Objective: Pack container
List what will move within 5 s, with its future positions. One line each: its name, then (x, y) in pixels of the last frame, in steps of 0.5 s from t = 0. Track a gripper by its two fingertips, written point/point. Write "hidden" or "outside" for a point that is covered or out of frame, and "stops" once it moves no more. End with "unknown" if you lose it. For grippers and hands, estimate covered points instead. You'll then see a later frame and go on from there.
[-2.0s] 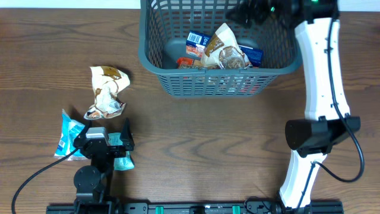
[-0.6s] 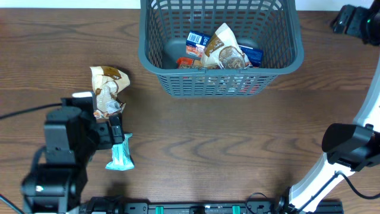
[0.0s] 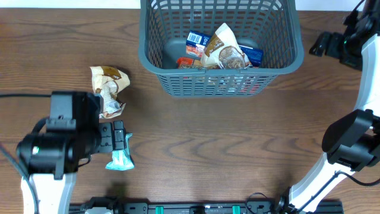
small teal packet: (121, 152) (121, 152) (121, 152) (121, 152) (121, 152) (121, 152) (123, 150) (126, 144) (123, 93) (121, 43) (152, 41)
robot's left gripper: (84, 136)/(120, 133) (78, 136)/(114, 132) (91, 149)/(124, 142) (103, 150)/(133, 144) (105, 155)/(134, 148) (107, 155)/(135, 149) (117, 152)/(125, 150) (122, 143)/(127, 142) (119, 96)/(123, 95) (111, 39)/(116, 39) (158, 3)/(163, 5)
robot's right gripper: (315, 54)/(345, 63) (310, 61)/(339, 71) (311, 59)/(340, 68) (316, 52)/(345, 61) (316, 52)/(345, 61) (316, 52)/(345, 61) stops

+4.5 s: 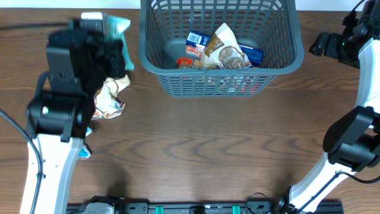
small teal packet: (121, 43) (152, 41) (184, 39) (201, 49) (196, 68) (192, 84) stops
robot's left gripper: (111, 39)/(116, 39) (158, 3)/(163, 5) (187, 26)/(189, 29) (187, 49)/(189, 52) (181, 41)/(194, 63) (180, 12)/(196, 39) outside/(140, 25) (9, 76)/(58, 70) (64, 81)/(97, 78) (88, 94)/(115, 90) (93, 97)/(119, 93)

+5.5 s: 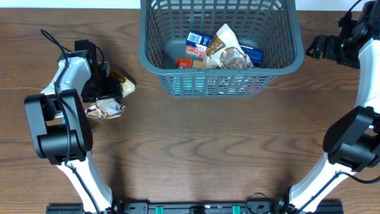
crumpled cream and brown pouch: (109, 93) (107, 94) (103, 52) (125, 32) (166, 41) (198, 49) (194, 54) stops
robot's left gripper: (98, 100)/(118, 97) (107, 99)/(109, 99) (93, 47)/(94, 47) outside outside (193, 31)/(199, 41) (175, 18)/(193, 45) outside/(139, 14) (37, 75)/(79, 75) (60, 143)/(96, 135) (64, 148)/(95, 138)

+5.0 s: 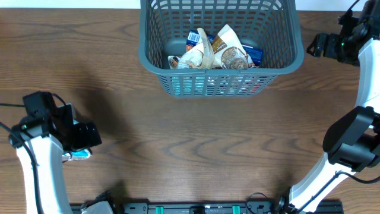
bright blue snack bag: (72, 138) (72, 138) (72, 138) (72, 138) (79, 130) (91, 119) (123, 54) (150, 6) (160, 24) (171, 41) (175, 50)
robot's left gripper: (64, 148)/(95, 138) (62, 142)/(93, 136) (59, 139)/(89, 136) (65, 136)/(84, 134) (72, 134)/(74, 133) (93, 112)/(94, 111) (93, 11)/(95, 11) outside (177, 7)/(179, 8) (176, 34)/(177, 36) (181, 36)/(182, 38)

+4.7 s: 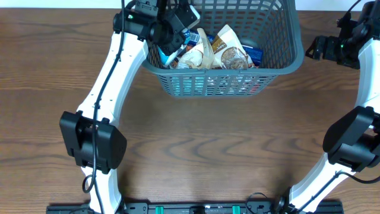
bright blue snack bag: (175, 48) (175, 51) (176, 54) (177, 57) (178, 59) (180, 60) (178, 59) (166, 58) stops
robot's left gripper: (178, 35)/(179, 37) (181, 37)/(182, 39) (193, 33)/(194, 35) (189, 47)/(189, 49) (184, 35)/(191, 59) (183, 17)/(191, 44) (180, 3)/(191, 32) outside (25, 19)/(72, 21) (40, 67)/(79, 61) (69, 100)/(102, 94)
robot's right gripper: (313, 53)/(342, 60) (313, 53)/(342, 60) (313, 53)/(342, 60) (313, 53)/(342, 60) (312, 54)/(342, 60) (312, 54)/(342, 61) (312, 54)/(342, 61) (312, 54)/(341, 61) (312, 54)/(341, 61) (317, 55)/(348, 62) (322, 60)/(358, 67)

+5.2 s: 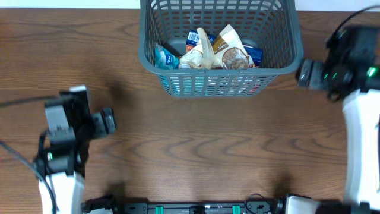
robot's left gripper: (77, 119)/(109, 113) (81, 126)/(116, 123) stops
robot's right gripper: (301, 77)/(337, 82) (277, 125)/(311, 129) (277, 130)/(311, 134) (277, 130)/(311, 134) (277, 130)/(311, 134) (273, 129)/(307, 128) (266, 118)/(300, 114) (262, 122)/(295, 117) (262, 122)/(295, 117) (273, 118)/(306, 119) (277, 117)/(309, 121)

